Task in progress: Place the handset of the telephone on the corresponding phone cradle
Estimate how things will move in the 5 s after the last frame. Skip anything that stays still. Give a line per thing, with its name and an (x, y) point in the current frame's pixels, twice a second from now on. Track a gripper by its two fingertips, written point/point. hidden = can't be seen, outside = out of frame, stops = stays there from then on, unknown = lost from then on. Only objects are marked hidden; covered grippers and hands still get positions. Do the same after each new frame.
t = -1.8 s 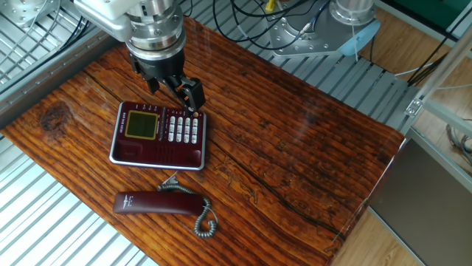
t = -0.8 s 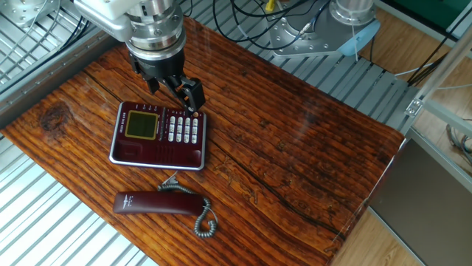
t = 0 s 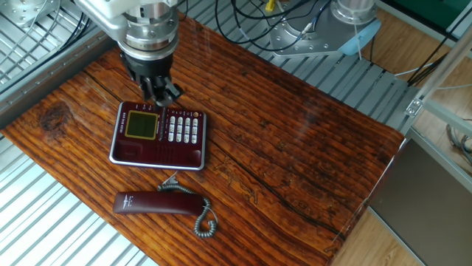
gripper: (154, 101)/(154, 100) (150, 101)/(149, 100) (157, 110)/(157, 110) (164, 121)/(163, 120) (169, 128)/(167, 127) (170, 134)/(169, 133) (166, 139)/(165, 139) (164, 139)/(163, 139) (160, 127)/(160, 127) (169, 121)/(168, 120) (162, 125)/(162, 125)

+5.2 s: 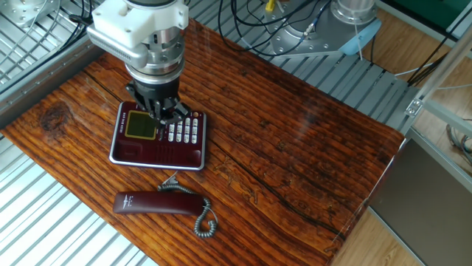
gripper: (162, 123)/(161, 123) (165, 126)/(165, 126) (167, 125)/(167, 125) (169, 126)/(169, 126) (170, 125)/(170, 125) (171, 124)/(170, 124) (171, 124)/(171, 124) stops

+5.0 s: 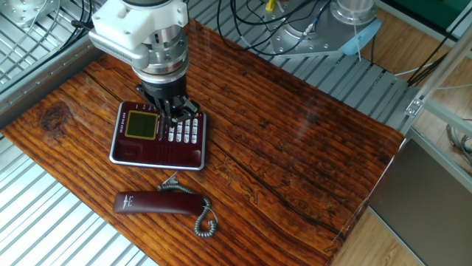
gripper: (174, 121)/(173, 121) (176, 117)/(176, 116) (167, 119)/(167, 118) (177, 128)/(162, 118) (174, 144)/(159, 133) (168, 165)/(149, 160) (168, 185)/(149, 190) (162, 199)/(139, 212) (155, 202)/(149, 207) (157, 198)/(142, 219) (162, 195)/(148, 219)

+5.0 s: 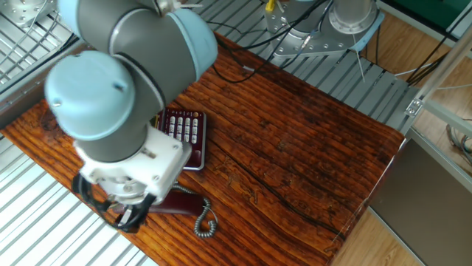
gripper: (161, 195)/(146, 220) (165, 197)/(155, 215) (176, 191)/(162, 218) (182, 191)/(171, 222) (165, 189)/(159, 213) (153, 184)/(147, 212) (141, 186)/(136, 218) (142, 188)/(138, 223) (147, 188)/(144, 216) (153, 192)/(151, 216) (155, 193)/(154, 210)

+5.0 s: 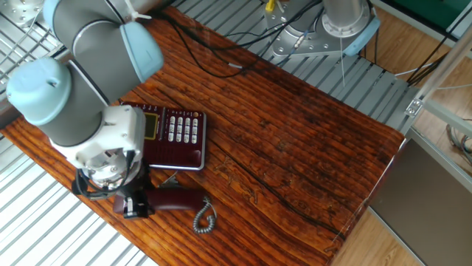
dark red telephone handset: (159, 199) (156, 196) (147, 185) (142, 160) (151, 152) (155, 150) (156, 150) (154, 147) (150, 145) (155, 143) (158, 143)
gripper: (155, 194)/(154, 208) (152, 197)/(151, 199) (142, 181)/(141, 186) (137, 159)/(137, 164) (137, 144)/(136, 150) (141, 141)/(141, 147) (143, 143)/(143, 147) (144, 142)/(144, 143) (135, 138)/(135, 138) (143, 134)/(143, 135) (154, 134)/(154, 134)

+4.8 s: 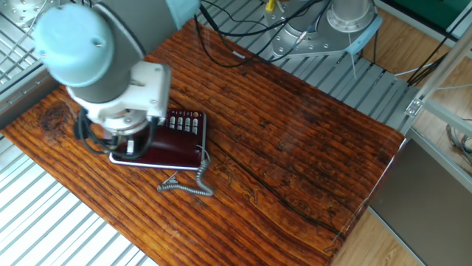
dark red telephone handset: (158, 143) (159, 144) (159, 148) (157, 151) (159, 151) stops
gripper: (148, 134)/(148, 134) (155, 134)/(155, 134) (154, 141)/(154, 141) (151, 145)/(151, 145) (154, 145)/(154, 146) stops

